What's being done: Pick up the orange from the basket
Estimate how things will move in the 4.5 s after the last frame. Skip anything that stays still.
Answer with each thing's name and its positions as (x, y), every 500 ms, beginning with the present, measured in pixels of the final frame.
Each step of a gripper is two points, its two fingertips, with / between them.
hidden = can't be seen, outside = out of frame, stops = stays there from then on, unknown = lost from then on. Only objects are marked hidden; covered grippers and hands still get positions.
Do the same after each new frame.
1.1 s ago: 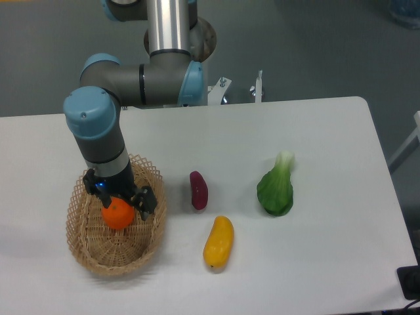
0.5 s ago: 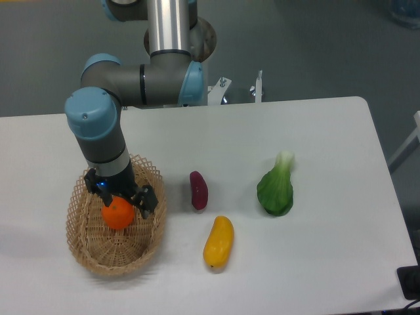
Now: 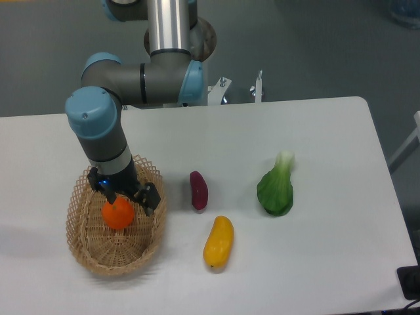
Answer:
orange: (118, 213) (118, 213) (118, 213) (118, 213) (117, 214) (115, 215) (150, 206) (215, 189) (277, 170) (295, 167)
gripper: (149, 213)/(115, 202) (146, 204)/(116, 189) (132, 210)/(104, 195) (133, 213)/(103, 199) (130, 215)/(108, 206) (125, 215)/(109, 208) (146, 209)/(127, 202) (231, 188)/(210, 180) (294, 171)/(273, 163) (307, 170)/(286, 161)

